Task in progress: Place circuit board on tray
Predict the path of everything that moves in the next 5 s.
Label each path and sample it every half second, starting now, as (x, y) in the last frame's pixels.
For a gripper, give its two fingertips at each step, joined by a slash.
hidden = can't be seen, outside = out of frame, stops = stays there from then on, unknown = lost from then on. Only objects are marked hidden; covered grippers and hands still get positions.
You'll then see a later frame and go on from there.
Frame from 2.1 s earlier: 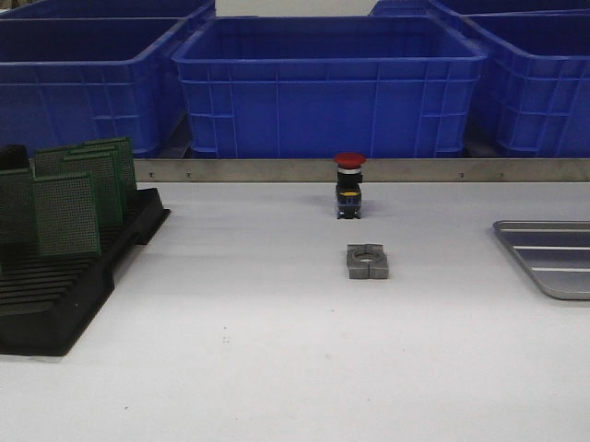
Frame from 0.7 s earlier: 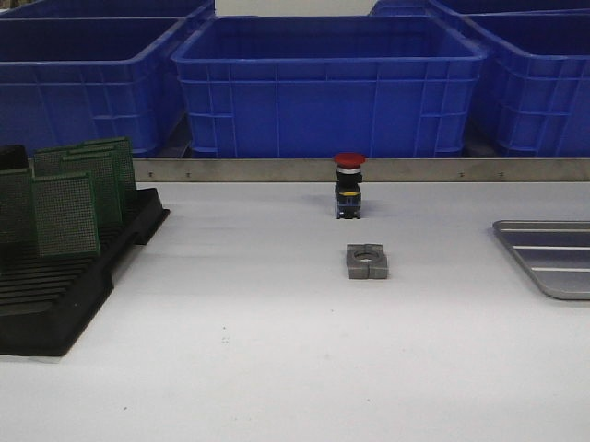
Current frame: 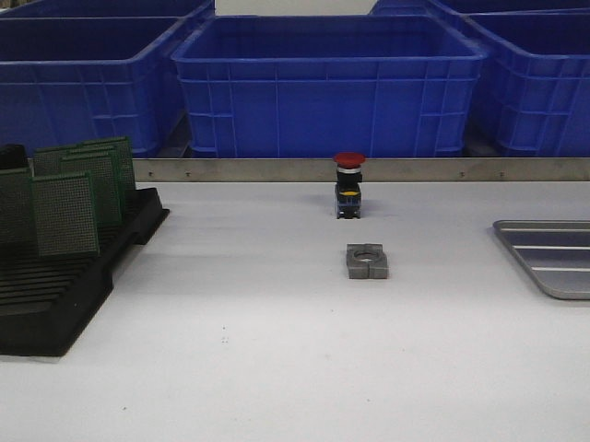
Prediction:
green perforated circuit board: (66, 215) (66, 215) (66, 215) (56, 215) (167, 183) (278, 151) (370, 126) (384, 130) stops
robot's left gripper: outside (22, 121)/(5, 147) (87, 185)/(72, 208) (75, 209)/(73, 210) (94, 133)/(94, 134) (264, 92)/(264, 93) (406, 105)/(406, 106) stops
robot's right gripper: outside outside outside outside outside outside outside outside outside outside (506, 150)/(524, 128)

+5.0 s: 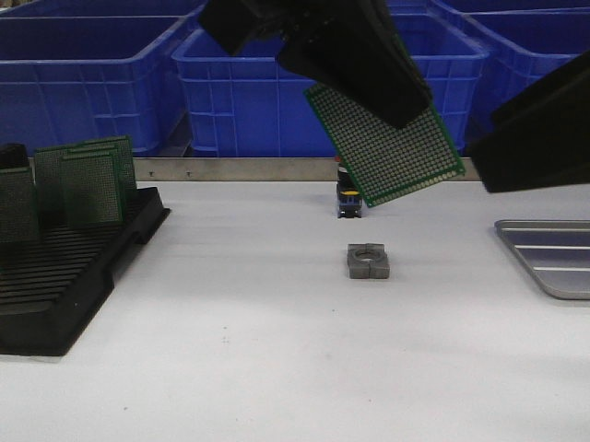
green perforated circuit board: (384, 130) (384, 130) (381, 131) (383, 115) (435, 129) (486, 171) (534, 218) (561, 251) stops
robot's left gripper: (410, 106)/(410, 107) (410, 106)/(410, 107) (410, 107)/(410, 107) (420, 95)/(412, 108) (369, 20)/(361, 35) (331, 19)/(324, 32) (331, 19)/(324, 32) (315, 11)/(308, 23) (151, 40)/(139, 57) (80, 120)/(66, 139) (93, 147)/(82, 167)
robot's right gripper: (506, 150)/(524, 128) (439, 186)/(462, 167) (430, 156)/(430, 155) (428, 147)/(429, 146) (461, 150)/(462, 150) (544, 196)/(545, 196) outside (584, 238)/outside (581, 238)/outside (580, 238)/outside (577, 237)/outside

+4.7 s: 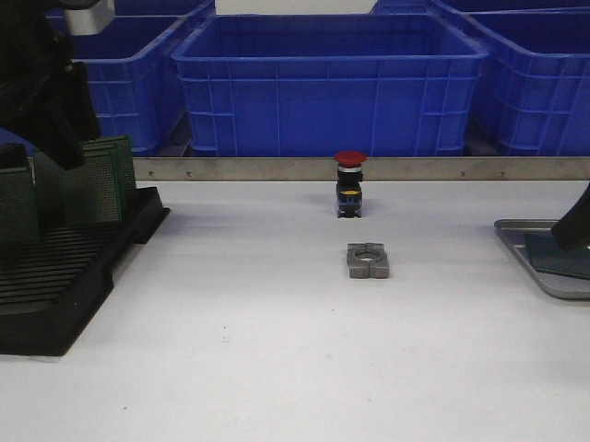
green perforated circuit board: (92, 190) (92, 190) (88, 190) (85, 184) (128, 143) (216, 93) (349, 99) (384, 97) (420, 110) (482, 150) (545, 190)
robot's left gripper: (89, 134)/(77, 154) (93, 146)/(83, 166) (92, 158)/(81, 177) (85, 170)/(84, 171) (109, 119)/(109, 119) (210, 69)/(210, 69) (345, 72)/(345, 73) (386, 67)/(386, 68) (388, 66)/(388, 67) (361, 39)/(356, 57) (325, 23)/(321, 39)
robot's right gripper: (577, 237)/outside (576, 237)/outside (574, 236)/outside (573, 236)/outside (564, 206)/outside (493, 96)/(513, 77) (425, 98)/(446, 72) (423, 93)/(437, 74) (425, 84)/(425, 84) (432, 86)/(433, 86) (560, 172)/(561, 173)

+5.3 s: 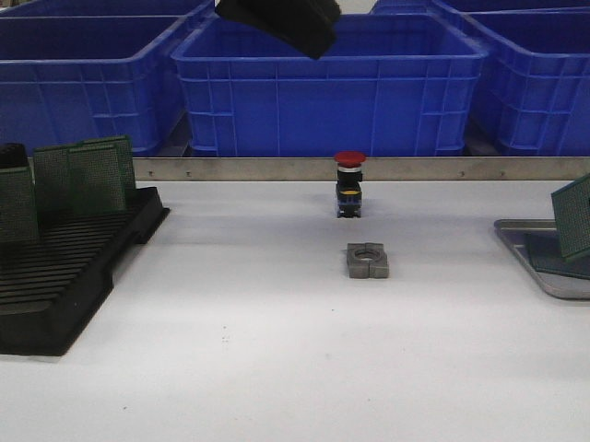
green perforated circuit board: (583, 214) (578, 239) (573, 259) stops
robot's left gripper: (326, 21)/(323, 36) outside outside outside outside stops

